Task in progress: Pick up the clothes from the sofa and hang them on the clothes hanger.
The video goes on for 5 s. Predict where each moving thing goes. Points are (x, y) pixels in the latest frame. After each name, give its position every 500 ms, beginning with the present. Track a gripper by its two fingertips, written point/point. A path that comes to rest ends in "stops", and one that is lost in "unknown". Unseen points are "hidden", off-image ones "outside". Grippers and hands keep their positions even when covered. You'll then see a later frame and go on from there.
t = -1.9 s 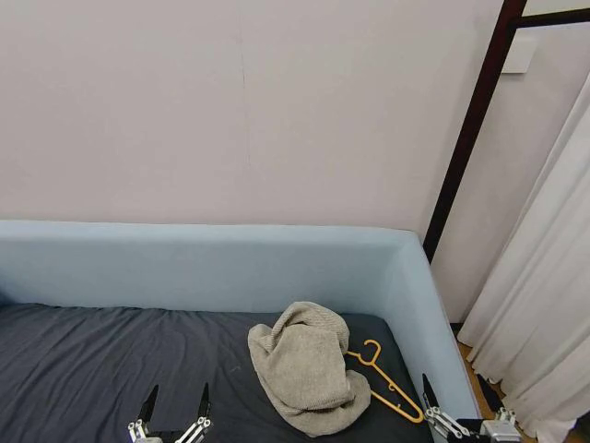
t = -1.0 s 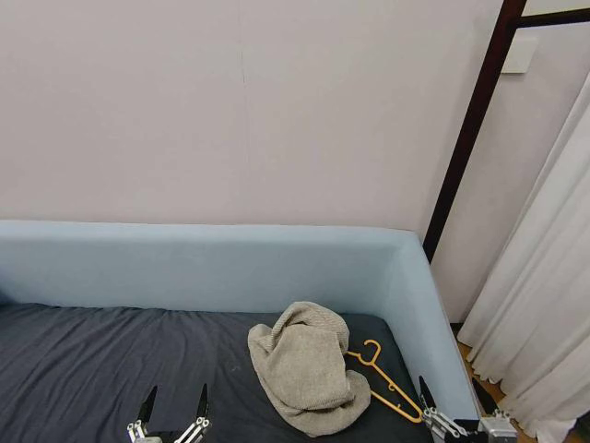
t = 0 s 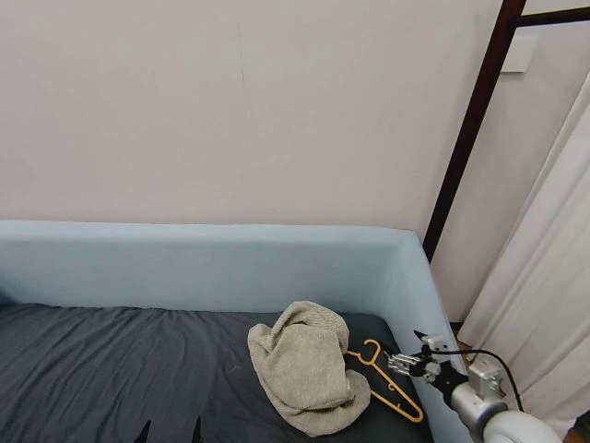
beige knit jacket: (308, 369) (308, 369) (308, 369) (308, 369) (308, 368) (309, 367) (308, 360) (305, 334) (262, 309) (229, 331) (274, 388)
robot's left gripper: (150, 424)/(196, 421) (146, 431)/(193, 426) (147, 435)/(194, 429) (146, 432)/(192, 425) (142, 429)/(188, 421) (143, 429)/(189, 421) (144, 426)/(190, 418) (146, 426)/(191, 418) (134, 433)/(181, 422) (131, 441)/(178, 429) (139, 441)/(185, 432)
robot's right gripper: (415, 334)/(384, 342) (352, 316)/(326, 330) (314, 316)/(292, 336) (318, 318)/(299, 338) (317, 332)/(308, 342) (314, 340)/(314, 340) (320, 300)/(320, 301) (322, 240)/(322, 240) (250, 192)/(249, 192) (305, 263)/(305, 263) (379, 395)/(379, 396)

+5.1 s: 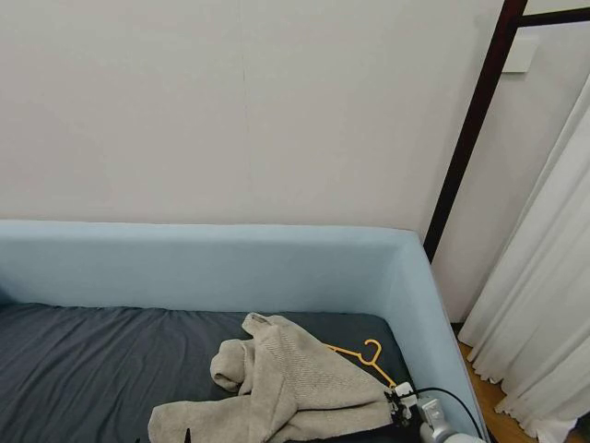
beige knit jacket: (277, 389) (293, 391) (293, 391) (293, 391) (293, 391) (293, 391) (293, 391) (293, 391) (293, 391) (291, 389) (294, 384)
robot's left gripper: (139, 441)/(185, 432) (142, 441)/(188, 433) outside/(185, 439) outside outside outside outside outside outside outside/(178, 441) (141, 414)/(179, 401)
robot's right gripper: (385, 394)/(385, 394) (413, 370)/(405, 374) (382, 343)/(358, 356) (329, 333)/(302, 353) (270, 332)/(244, 349) (252, 347)/(226, 358) (260, 351)/(239, 356) (271, 352)/(255, 357) (270, 352)/(269, 353) (281, 323)/(281, 323) (310, 322)/(310, 322)

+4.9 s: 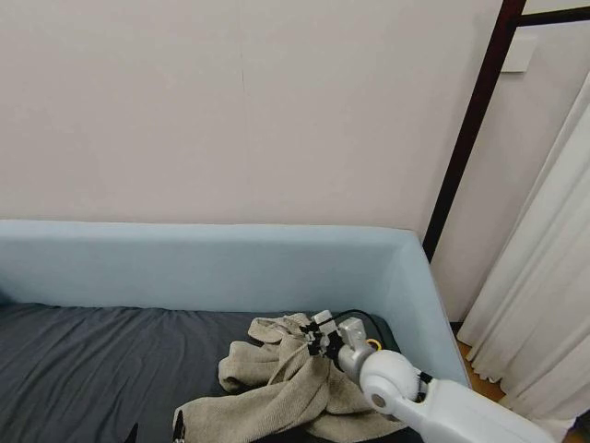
beige knit jacket: (291, 386) (306, 377) (307, 377) (309, 377) (310, 376) (311, 376) (312, 376) (310, 368) (301, 346) (292, 323) (292, 314)
robot's left gripper: (138, 425)/(178, 412) (167, 367)/(199, 355) (200, 319)/(224, 304) (245, 316)/(267, 304) (242, 346)/(263, 332) (242, 336)/(263, 325) (253, 334)/(268, 328) (262, 332)/(264, 331) (254, 314)/(255, 314) (220, 261)/(221, 261) (188, 225)/(189, 225)
robot's right gripper: (304, 326)/(304, 326) (328, 310)/(328, 310) (329, 309)/(329, 309) (332, 308)/(332, 308) (336, 306)/(336, 306) (338, 308)/(338, 308) (344, 309)/(343, 309) (347, 313)/(346, 313) (354, 307)/(354, 307) (364, 267)/(364, 267) (381, 230)/(381, 230)

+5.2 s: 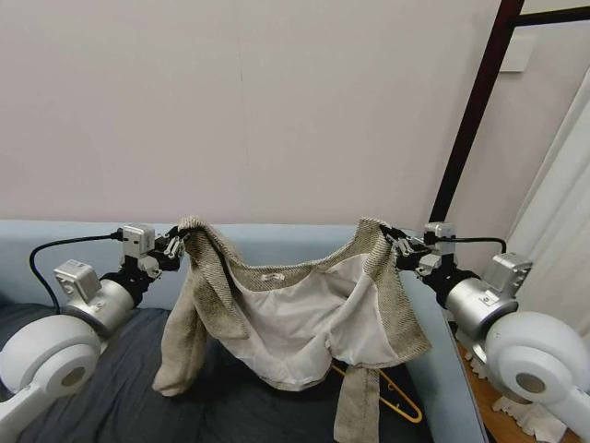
beige knit jacket: (293, 312) (297, 334) (298, 360) (296, 376) (287, 387) (277, 393) stops
robot's left gripper: (189, 223)/(190, 223) (180, 220)/(181, 220) (179, 334)/(180, 334) (158, 320)/(159, 320) (198, 337)/(198, 337) (185, 342)/(186, 342) (162, 346)/(163, 346) (162, 348)/(163, 348) (172, 348)/(173, 347) stops
robot's right gripper: (385, 227)/(385, 227) (390, 226)/(390, 226) (380, 324)/(380, 324) (396, 323)/(396, 323) (361, 343)/(361, 343) (359, 350)/(357, 350) (395, 335)/(376, 335) (387, 335)/(360, 336) (395, 358)/(369, 363) (396, 374)/(375, 378) (390, 376)/(382, 378)

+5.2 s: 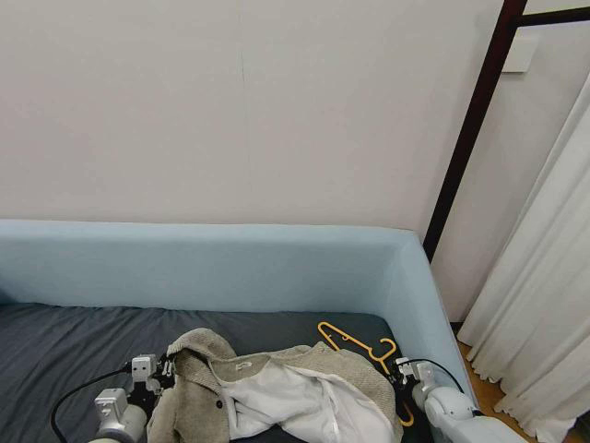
yellow plastic hanger: (371, 367) (371, 335) (364, 309) (345, 337) (313, 374) (296, 372) (282, 355) (264, 348) (248, 349) (246, 346) (265, 337)
robot's left gripper: (173, 350)/(174, 349) (176, 350)/(177, 350) (180, 343)/(181, 343) (182, 325)/(183, 326) (190, 321)/(191, 321) (202, 329)/(203, 330) (217, 345)/(218, 345) (231, 336)/(232, 336) (231, 335)/(232, 336) (233, 344)/(234, 345) (264, 321)/(265, 321)
robot's right gripper: (389, 376)/(387, 377) (387, 345)/(385, 345) (395, 297)/(394, 298) (376, 337)/(374, 339) (346, 378)/(345, 380) (333, 371)/(332, 373) (316, 348)/(314, 350) (295, 343)/(293, 345) (280, 341)/(279, 343) (292, 332)/(291, 334) (298, 334)/(297, 336)

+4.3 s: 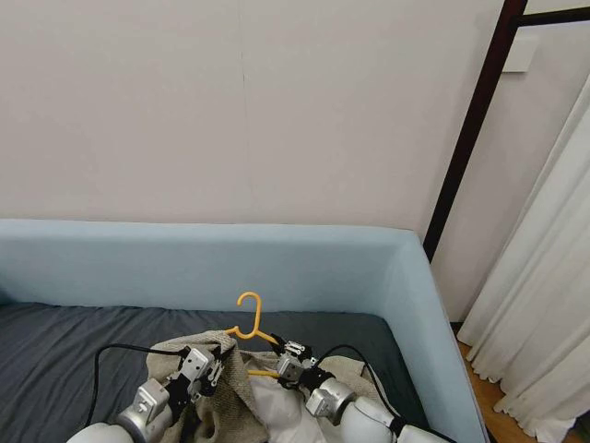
beige knit jacket: (264, 393) (267, 386) (270, 382) (269, 384) (275, 383) stops
yellow plastic hanger: (239, 350) (257, 341) (273, 332) (283, 328) (304, 328) (304, 328) (300, 327) (307, 329) stops
robot's left gripper: (230, 345)/(231, 346) (247, 317)/(247, 317) (282, 345)/(282, 346) (285, 380)/(286, 381) (273, 377)/(287, 393) (259, 335)/(292, 364) (260, 313)/(297, 322) (270, 323)/(304, 324) (275, 324)/(308, 324) (276, 325)/(303, 325) (285, 331)/(292, 331)
robot's right gripper: (274, 337)/(273, 339) (298, 333)/(298, 335) (302, 325)/(301, 327) (315, 321)/(314, 322) (335, 324)/(333, 325) (337, 324)/(336, 325) (325, 321)/(324, 323) (338, 324)/(337, 325) stops

